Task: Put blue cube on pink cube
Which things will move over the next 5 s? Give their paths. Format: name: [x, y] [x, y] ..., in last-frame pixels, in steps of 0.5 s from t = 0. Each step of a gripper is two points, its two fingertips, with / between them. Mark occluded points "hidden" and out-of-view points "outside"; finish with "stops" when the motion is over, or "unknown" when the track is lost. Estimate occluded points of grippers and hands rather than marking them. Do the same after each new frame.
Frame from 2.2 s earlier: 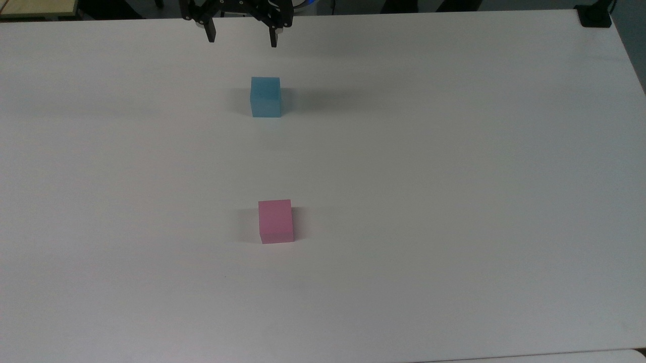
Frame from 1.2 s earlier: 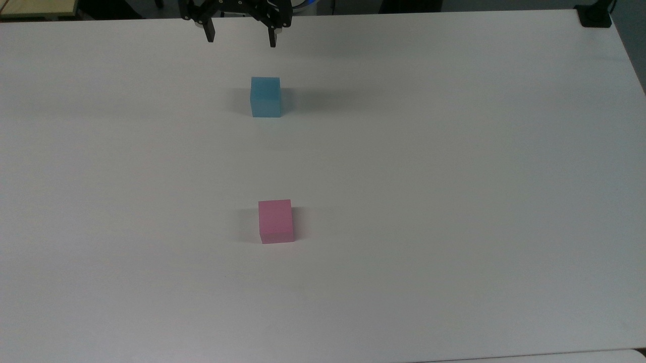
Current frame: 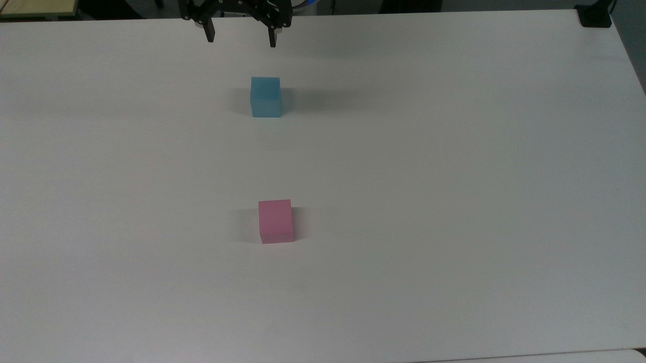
gripper: [215, 35]/[271, 41] [215, 35]/[271, 41] [215, 35]/[271, 41] [215, 35]/[271, 41] [214, 35]/[270, 41] [213, 35]/[269, 41] [229, 41]/[284, 45] [241, 23]/[292, 24] [238, 40]/[284, 40] [234, 65]/[277, 66] [235, 78]/[277, 78]

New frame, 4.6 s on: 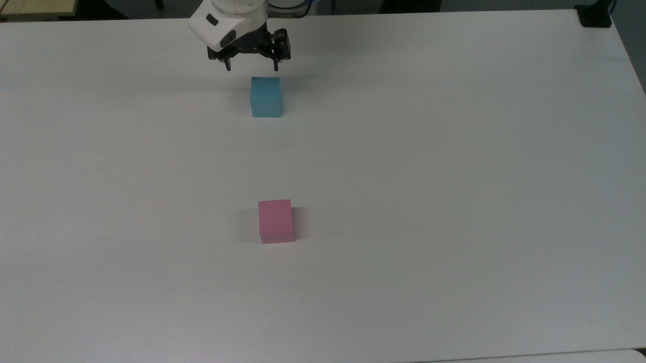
blue cube: [265, 97] [265, 97] [265, 97] [265, 97] [267, 98] [240, 54] [228, 14] [217, 29] [214, 89] [235, 132] [258, 160]
gripper: [233, 68]/[276, 69] [239, 83]/[280, 82] [247, 91]/[288, 90] [250, 100]/[288, 100] [256, 101]/[281, 101] [231, 63]/[259, 63] [214, 14]/[245, 13] [205, 25]/[239, 24] [197, 83]/[231, 85] [220, 126]/[253, 130] [245, 155]/[277, 160]

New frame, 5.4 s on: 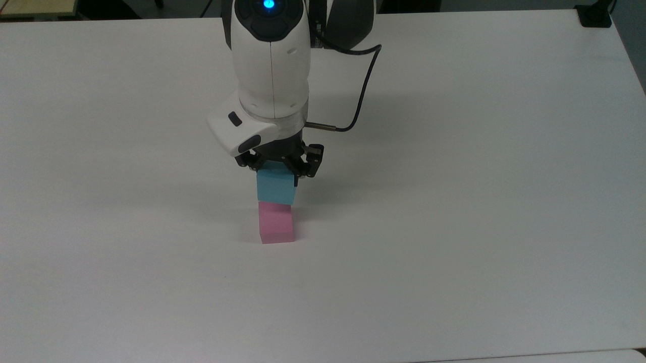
blue cube: [277, 180] [283, 194] [286, 201] [286, 206] [286, 210] [286, 212] [281, 211] [292, 223] [315, 243] stops
gripper: [260, 175]/[291, 180] [265, 186]/[296, 192] [270, 195]/[300, 202] [271, 201]/[300, 208] [268, 201]/[301, 210] [259, 197]/[306, 210] [250, 196]/[298, 211] [243, 180]/[291, 194] [243, 175]/[292, 188] [241, 171]/[291, 184] [231, 104]/[287, 116]

